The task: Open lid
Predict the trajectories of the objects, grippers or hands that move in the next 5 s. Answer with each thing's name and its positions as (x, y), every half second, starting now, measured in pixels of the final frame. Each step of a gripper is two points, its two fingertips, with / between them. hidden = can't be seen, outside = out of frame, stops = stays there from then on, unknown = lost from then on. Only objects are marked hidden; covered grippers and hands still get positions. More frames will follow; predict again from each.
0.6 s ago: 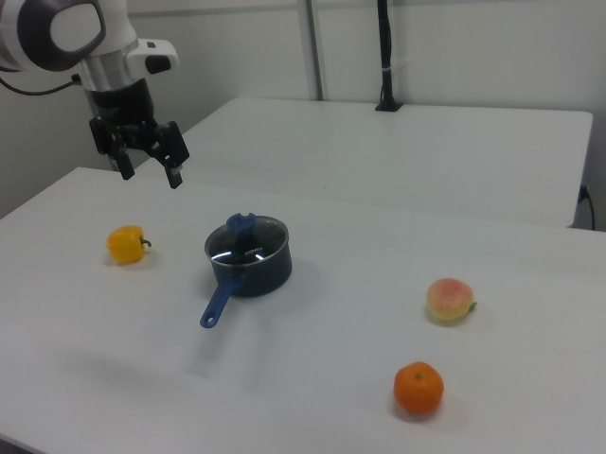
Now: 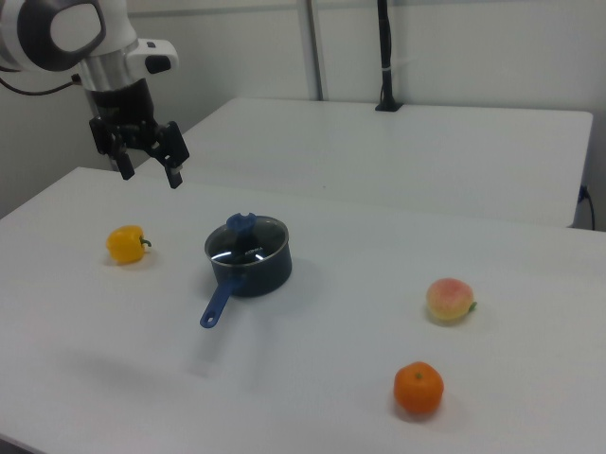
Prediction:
glass lid with blue knob: (246, 240) (246, 240) (246, 240) (246, 240) (246, 240) (246, 240) (247, 240) (246, 237) (243, 225) (239, 214) (207, 263)
black robot gripper: (129, 178)/(175, 186) (147, 176)/(193, 183) (166, 177)/(210, 183) (187, 193)/(229, 198) (206, 207)/(246, 211) (217, 214)/(255, 216) (226, 220)/(257, 220) (232, 222)/(258, 220) (227, 209)/(254, 207) (222, 195)/(251, 195) (192, 241)/(223, 243)

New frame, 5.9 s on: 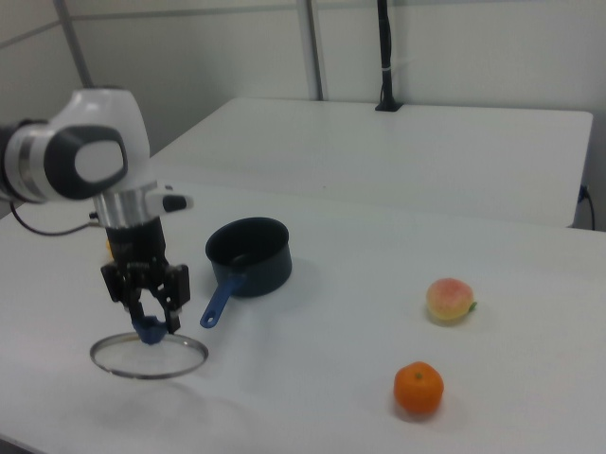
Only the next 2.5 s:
glass lid with blue knob: (150, 353) (160, 359) (171, 364) (180, 370) (184, 374) (184, 374)
black robot gripper: (139, 323)/(172, 331) (148, 331)/(180, 339) (157, 339)/(188, 346) (158, 343)/(194, 348) (141, 320)/(186, 325) (112, 262)/(158, 268)

